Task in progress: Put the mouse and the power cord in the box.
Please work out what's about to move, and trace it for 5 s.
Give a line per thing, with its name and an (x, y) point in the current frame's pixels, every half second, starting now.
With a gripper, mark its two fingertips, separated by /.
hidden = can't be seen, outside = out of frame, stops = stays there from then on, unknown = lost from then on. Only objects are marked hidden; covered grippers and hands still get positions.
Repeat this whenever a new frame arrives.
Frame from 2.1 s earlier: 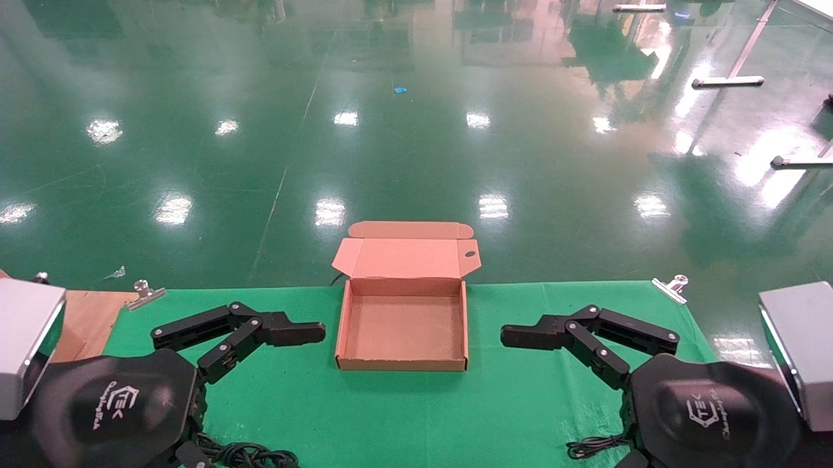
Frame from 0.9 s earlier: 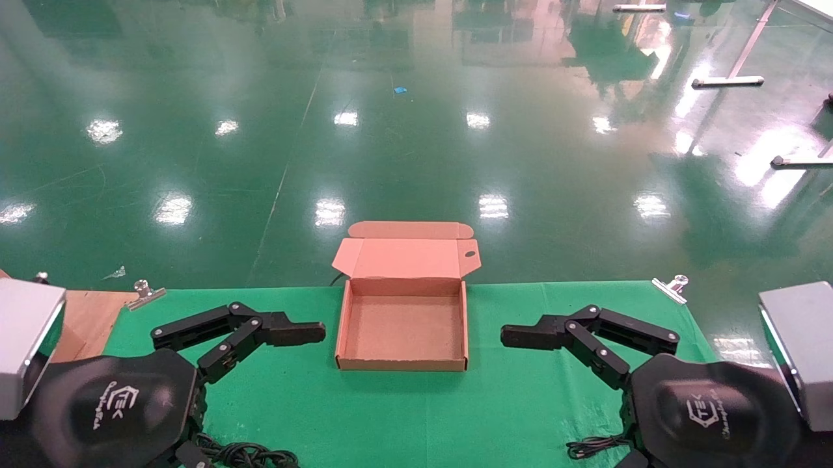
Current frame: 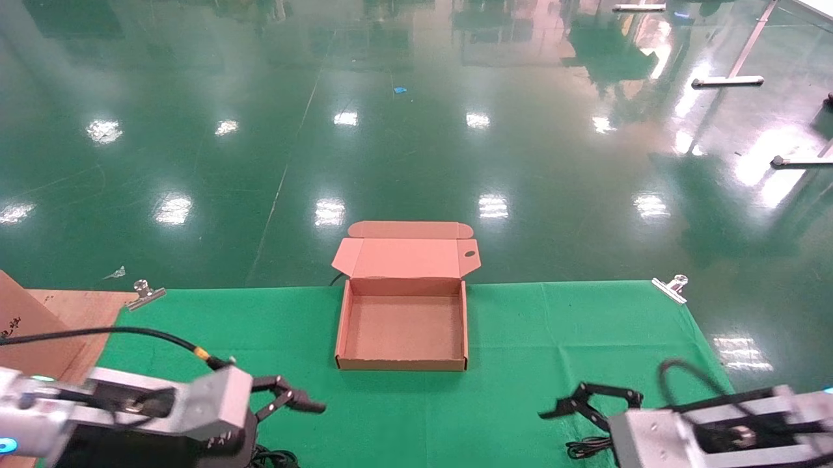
black bundled power cord: (242, 458) (242, 458) (242, 456) (247, 454) (247, 454) (247, 454) (247, 454) (247, 454) (250, 453) (270, 396) (294, 326)
black wired mouse: (679, 447) (679, 447) (679, 447) (679, 447) (679, 447) (679, 447) (679, 447) (679, 447) (677, 446) (615, 400) (537, 342)
robot's left gripper: outside/(314, 413) outside/(270, 418) (236, 456)/(247, 403) outside/(244, 417) outside/(250, 424) outside/(251, 424) outside/(250, 423) outside/(253, 435) (250, 467)/(254, 449) (265, 452)/(269, 436) (296, 380)/(300, 365)
robot's right gripper: outside/(548, 434) outside/(580, 422) (609, 448)/(589, 396) (617, 462)/(597, 408) outside/(597, 417) outside/(596, 420) outside/(594, 420) (607, 465)/(594, 430) (599, 456)/(594, 442) (586, 423)/(585, 419) (529, 355)/(528, 352)

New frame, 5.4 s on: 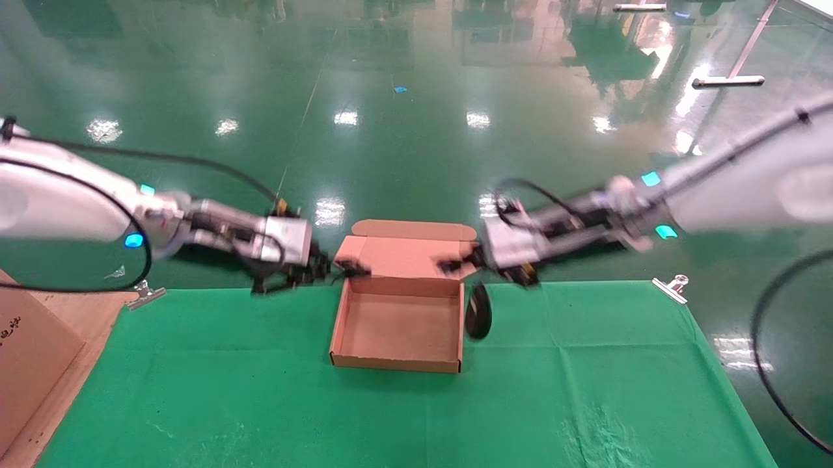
black bundled power cord: (312, 270) (336, 259) (359, 256) (383, 287) (407, 317) (427, 343) (426, 349) stops
black wired mouse: (475, 296) (464, 269) (458, 250) (469, 266) (480, 281) (478, 296) (424, 308) (399, 315) (386, 337) (381, 346) (381, 346)
robot's left gripper: (315, 281)/(318, 268) (326, 234)/(328, 221) (370, 247)/(372, 235) (404, 288)/(405, 277) (413, 312)/(416, 299) (397, 299)/(399, 276) (350, 268)/(344, 230) (345, 266)/(336, 221) (347, 267)/(338, 222) (358, 261)/(339, 212) (359, 261)/(332, 207)
robot's right gripper: (469, 275)/(469, 271) (429, 233)/(428, 230) (447, 233)/(446, 230) (474, 255)/(474, 252) (473, 272)/(472, 269) (446, 268)/(445, 265) (395, 282)/(395, 279) (388, 293)/(387, 287) (394, 297)/(388, 278) (390, 326)/(388, 280) (400, 347)/(410, 285)

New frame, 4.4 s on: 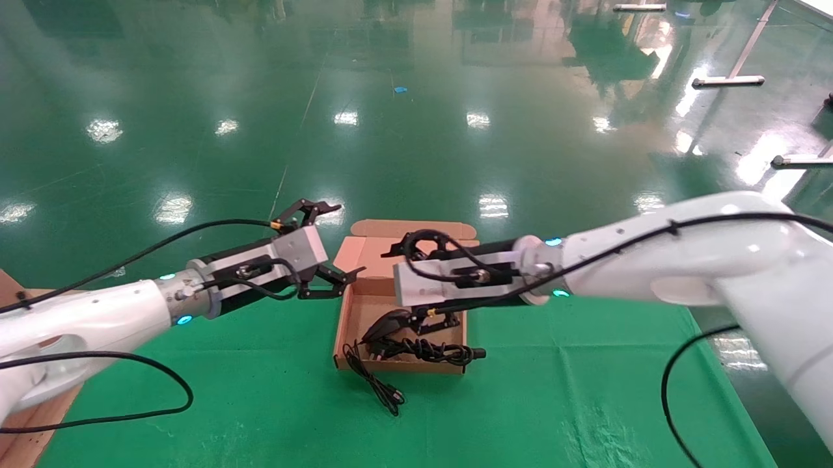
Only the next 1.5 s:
robot's left gripper: (356, 262)/(339, 215) (360, 259)/(334, 207) (351, 285)/(325, 221) (326, 387)/(316, 293)
robot's right gripper: (391, 319)/(387, 279) (396, 344)/(404, 283) (424, 366)/(439, 294) (476, 429)/(485, 332)

